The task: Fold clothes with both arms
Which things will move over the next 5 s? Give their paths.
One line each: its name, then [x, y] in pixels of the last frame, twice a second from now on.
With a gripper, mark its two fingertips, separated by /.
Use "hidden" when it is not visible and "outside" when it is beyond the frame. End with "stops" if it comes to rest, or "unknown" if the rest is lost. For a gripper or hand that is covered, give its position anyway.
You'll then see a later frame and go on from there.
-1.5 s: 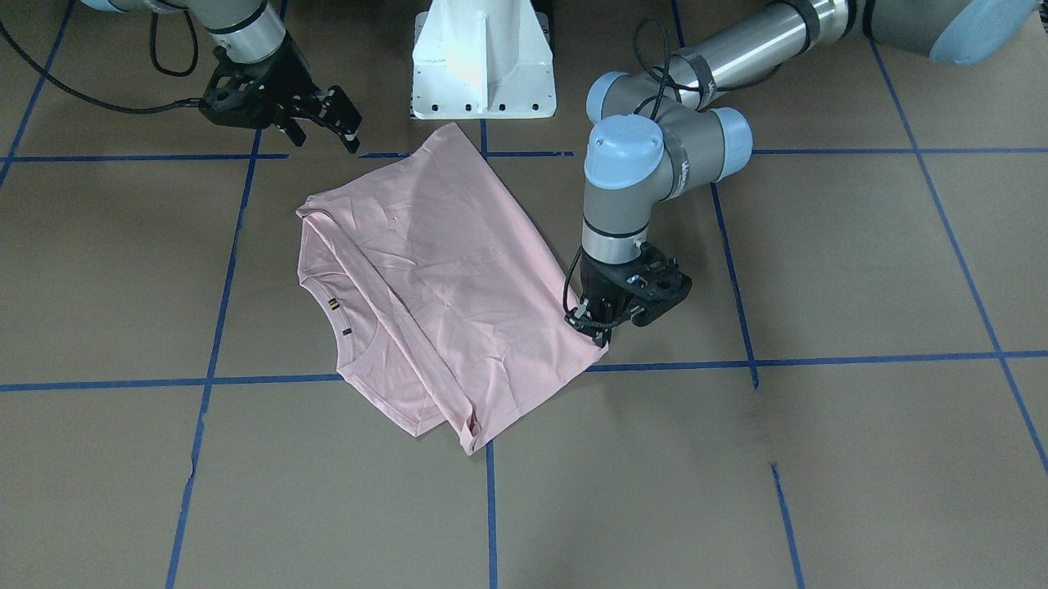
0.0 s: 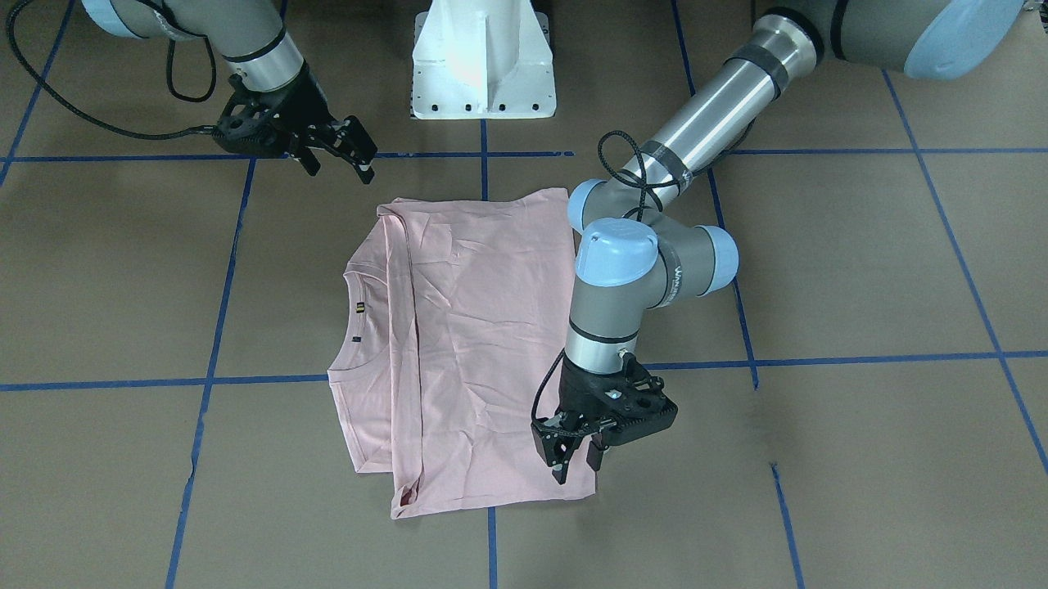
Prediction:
robot's left gripper: [595, 457]/[559, 470] [619, 332]/[569, 352] [577, 197]/[538, 221] [571, 182]/[538, 208] [579, 184]/[549, 210] [577, 182]/[549, 206] [569, 189]/[553, 201] [560, 194]/[559, 194] stops
robot's right gripper: [368, 182]/[318, 175] [367, 184]/[317, 177] [367, 184]/[317, 177] [367, 185]/[316, 178] [367, 184]/[317, 177] [365, 185]/[315, 178] [365, 185]/[314, 178] [364, 186]/[313, 179] [373, 186]/[323, 178] [401, 209]/[357, 194] [411, 233]/[370, 213]

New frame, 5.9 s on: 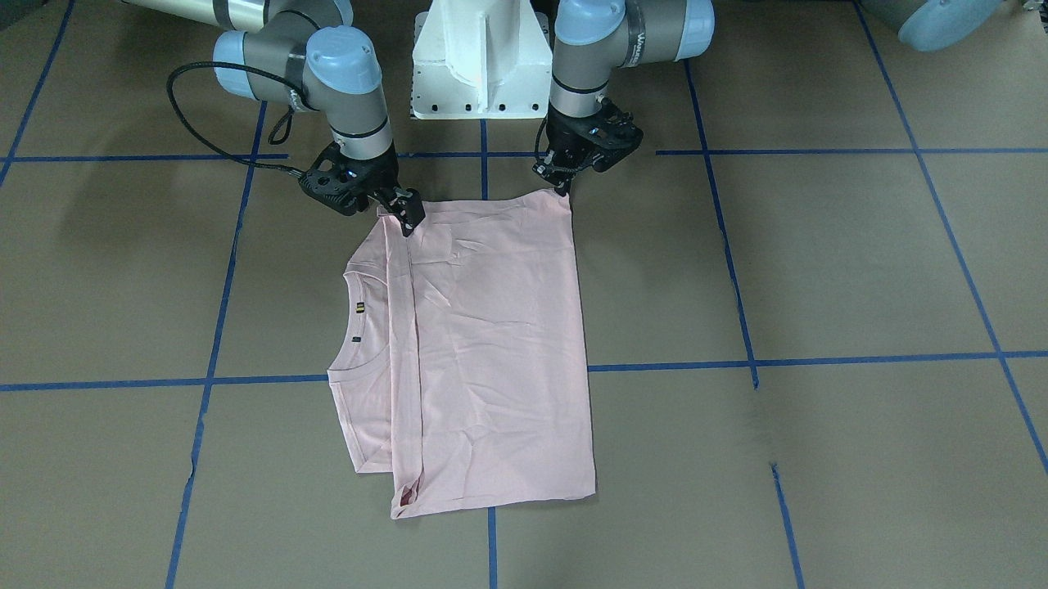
pink T-shirt: [470, 355] [470, 355] [470, 355] [470, 352] [469, 340] [468, 329] [472, 323] [475, 317] [478, 311] [475, 326] [472, 341]
robot's left gripper: [561, 194]/[561, 194] [561, 194]/[561, 194] [562, 194]/[562, 194] [562, 194]/[562, 195] [561, 191]/[560, 191] [559, 142]/[559, 142] [568, 96]/[568, 96] [580, 150]/[579, 150] [578, 213]/[577, 213] [586, 268]/[586, 268] [630, 379]/[618, 387]
robot's right gripper: [408, 233]/[366, 210] [408, 232]/[368, 211] [400, 228]/[382, 218] [395, 225]/[391, 223] [400, 219]/[397, 218] [404, 178]/[402, 177] [406, 146]/[403, 145] [407, 181]/[403, 180] [397, 250]/[394, 249] [408, 321]/[405, 321] [407, 425]/[392, 419]

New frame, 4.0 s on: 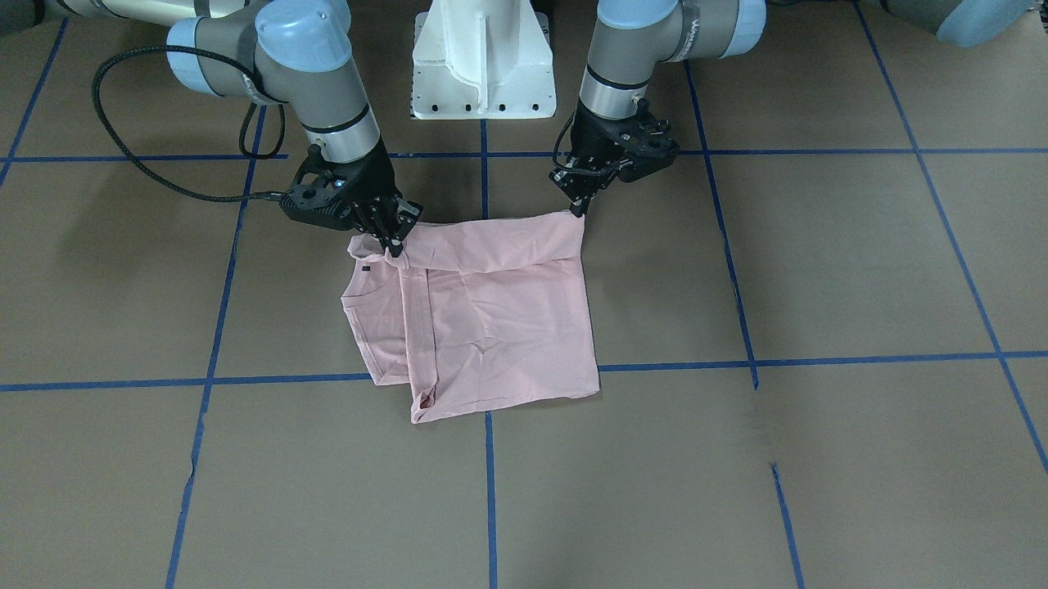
pink T-shirt: [478, 311] [475, 326] [472, 342] [470, 353] stops
robot's left gripper: [578, 213]/[577, 213] [587, 271]/[586, 271] [631, 380]/[618, 388] [671, 380]/[623, 406] [753, 350]/[697, 365] [980, 306]/[902, 308] outside outside outside stops
robot's right gripper: [398, 251]/[394, 250] [409, 324]/[405, 323] [407, 427]/[391, 421] [379, 473]/[321, 449] [235, 495]/[163, 479] outside outside outside outside outside outside

